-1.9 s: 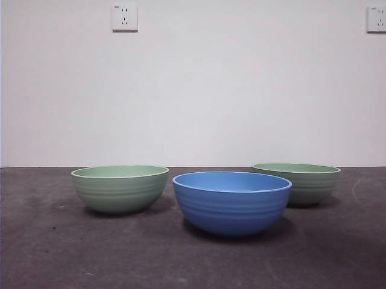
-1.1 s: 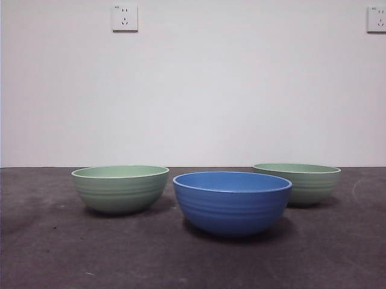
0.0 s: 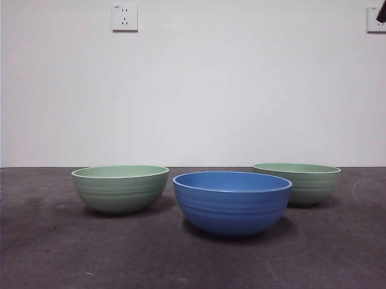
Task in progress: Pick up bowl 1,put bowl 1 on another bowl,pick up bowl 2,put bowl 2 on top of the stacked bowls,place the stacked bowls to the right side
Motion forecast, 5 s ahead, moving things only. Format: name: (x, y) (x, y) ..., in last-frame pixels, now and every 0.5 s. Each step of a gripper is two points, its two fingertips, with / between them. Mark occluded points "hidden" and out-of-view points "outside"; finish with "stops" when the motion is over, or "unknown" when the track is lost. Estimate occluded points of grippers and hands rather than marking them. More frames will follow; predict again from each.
green bowl: (297, 184) (297, 184) (297, 184) (297, 183) (298, 179) (295, 153) (263, 131) (235, 175) (233, 187) stops
left gripper: outside outside outside outside outside outside outside outside outside (21, 130)/(66, 101) (52, 174)/(96, 164)
right gripper: (378, 21)/(385, 48) (362, 35)/(385, 63) (324, 91)/(384, 118) (311, 150)/(363, 171) (325, 168)/(350, 177) (330, 154)/(340, 156) (300, 126)/(314, 129) (272, 164)/(287, 164) (256, 151)/(284, 153) (291, 20)/(316, 35) (345, 0)/(366, 11)

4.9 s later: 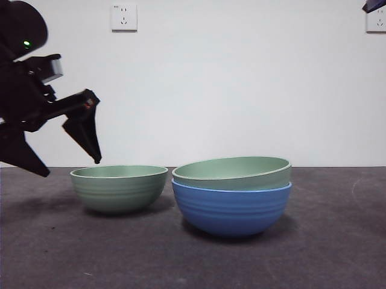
green bowl: (233, 187) (233, 187) (233, 187) (233, 187) (233, 187) (233, 187) (233, 187) (233, 187) (237, 187) (249, 160) (280, 132)
green bowl: (120, 189) (118, 179) (148, 149) (212, 130) (229, 165) (231, 172) (231, 172) (231, 172) (236, 171) (250, 145) (281, 121)
blue bowl: (232, 204) (232, 204) (232, 204) (232, 204) (232, 204) (232, 204) (232, 204) (232, 204) (235, 204) (247, 175) (278, 145)
left gripper: (48, 175)/(98, 163) (64, 172)/(91, 167) (102, 147)/(113, 146) (160, 127)/(173, 127) (177, 160)/(193, 161) (173, 134)/(198, 129) (116, 34)/(146, 26) outside outside outside outside
right gripper: (344, 0)/(364, 11) (348, 0)/(369, 10) (351, 0)/(372, 8) (351, 0)/(372, 8) (351, 0)/(372, 8) (344, 0)/(377, 20) (270, 72)/(334, 101) (261, 178)/(328, 206) (269, 181)/(309, 196) (283, 157)/(302, 163) (310, 132)/(326, 139)

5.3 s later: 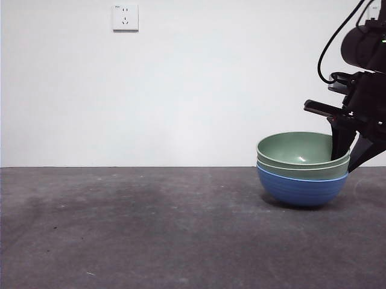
green bowl: (303, 169) (315, 170) (312, 172) stops
green bowl: (303, 158) (315, 160) (311, 162) stops
blue bowl: (302, 181) (314, 182) stops
right gripper: (332, 169)/(347, 173) (340, 170)/(357, 175) (338, 159)/(369, 168) (350, 48)/(385, 67) outside outside outside outside outside outside outside

